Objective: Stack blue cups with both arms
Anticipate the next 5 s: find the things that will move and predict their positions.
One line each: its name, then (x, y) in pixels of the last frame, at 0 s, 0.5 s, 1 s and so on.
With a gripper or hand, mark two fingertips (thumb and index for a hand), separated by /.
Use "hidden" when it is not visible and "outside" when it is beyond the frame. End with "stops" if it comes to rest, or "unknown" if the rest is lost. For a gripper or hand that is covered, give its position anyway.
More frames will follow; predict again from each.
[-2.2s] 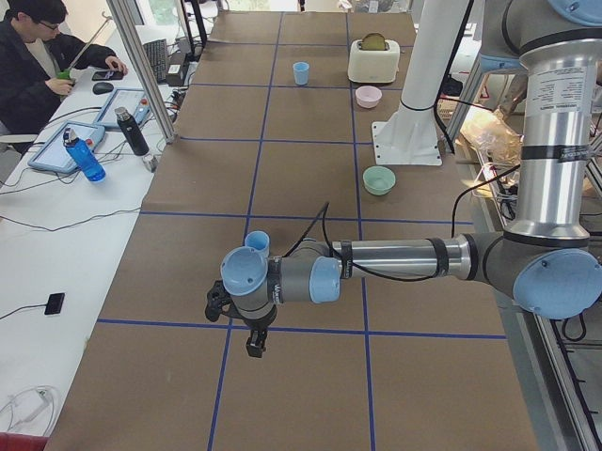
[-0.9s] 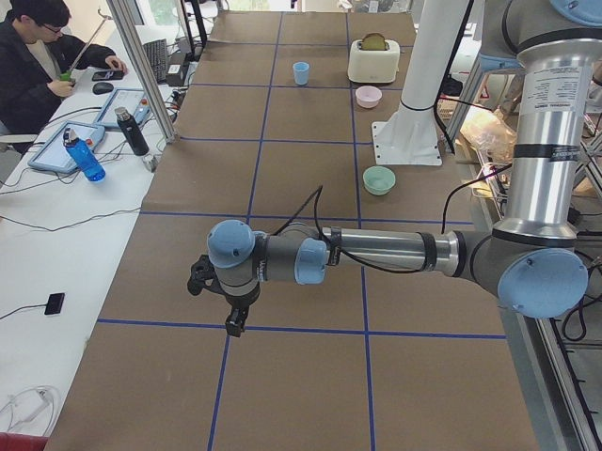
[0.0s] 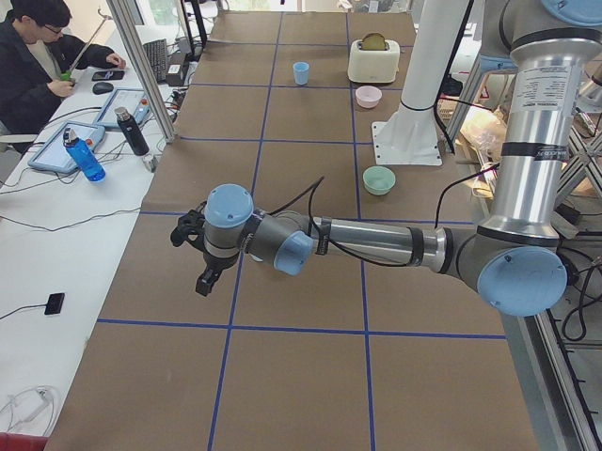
light blue cup: (258, 246) (258, 246) (258, 246) (258, 246) (257, 242) (263, 214) (272, 176) (281, 138) (291, 135) (301, 134) (303, 133)
hand on the right: (114, 64)/(121, 68) (115, 64)/(123, 68) (112, 63)/(122, 66) (84, 49)/(93, 52) outside outside outside outside outside (112, 57)/(119, 62) (111, 62)/(120, 67)
robot's left gripper: (207, 290)/(227, 262) (232, 272)/(242, 245) (242, 263)/(252, 240) (244, 261)/(252, 243) (249, 252)/(249, 250) (249, 221)/(249, 220) (252, 170)/(252, 169) (277, 141)/(277, 140) (298, 132)/(298, 132) stops

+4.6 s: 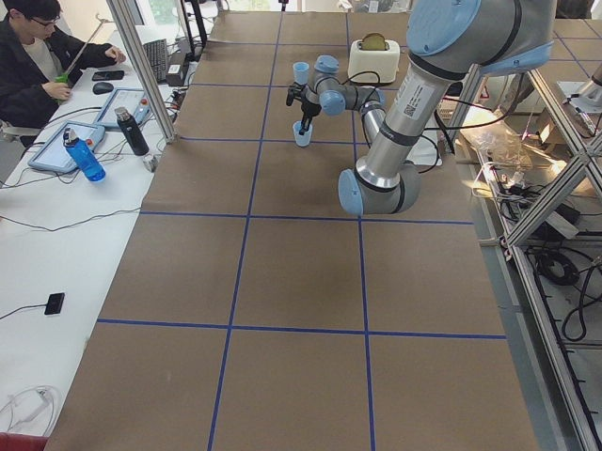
light blue cup: (301, 73) (301, 73) (301, 73) (301, 73) (301, 73) (301, 73) (301, 73) (302, 73) (303, 72) (293, 75) (282, 77)
robot's left gripper: (301, 135)/(301, 135) (301, 135)/(301, 135) (289, 131)/(293, 118) (242, 165)/(252, 147) (187, 237)/(206, 214) (192, 324)/(210, 292) (206, 346)/(221, 311) (211, 349)/(226, 314) (219, 352)/(233, 317) (236, 349)/(244, 313) (249, 347)/(253, 311)
robot's right gripper: (282, 13)/(279, 5) (282, 13)/(279, 5) (282, 12)/(279, 5) (283, 11)/(280, 7) (283, 28)/(282, 24) (288, 54)/(286, 45) (297, 66)/(294, 57) (300, 70)/(298, 64) (300, 67)/(300, 67) (292, 64)/(292, 63) (280, 70)/(281, 70)

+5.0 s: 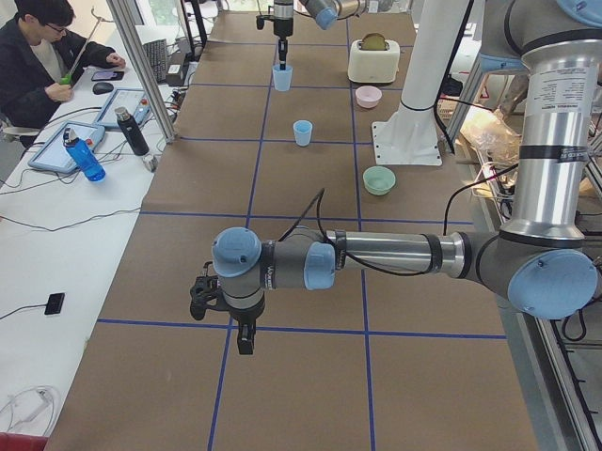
light blue cup: (282, 77) (290, 95) (298, 112) (300, 115) (303, 117) (305, 120) (303, 127) stops
robot's right gripper: (280, 70)/(280, 69) (290, 94)/(290, 94) (296, 104)/(296, 104) (301, 108)/(301, 108) (304, 110)/(304, 110) (304, 111)/(304, 111) (300, 115)/(300, 111) (279, 98)/(282, 87) (258, 50)/(257, 41) (269, 22)/(266, 13) (291, 15)/(289, 6)

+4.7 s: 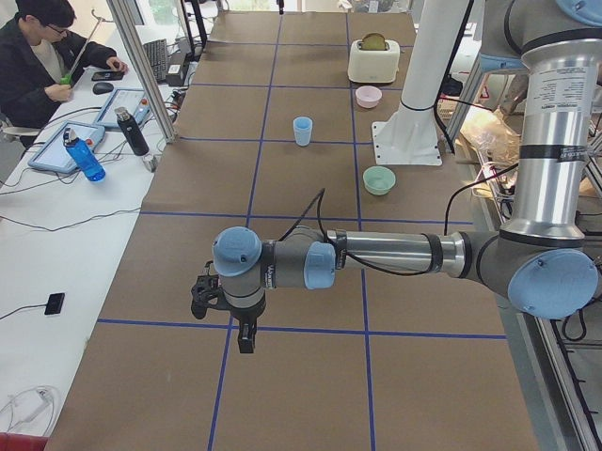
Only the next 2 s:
robot's right gripper: (280, 16)/(277, 7) (295, 15)/(293, 6) stops

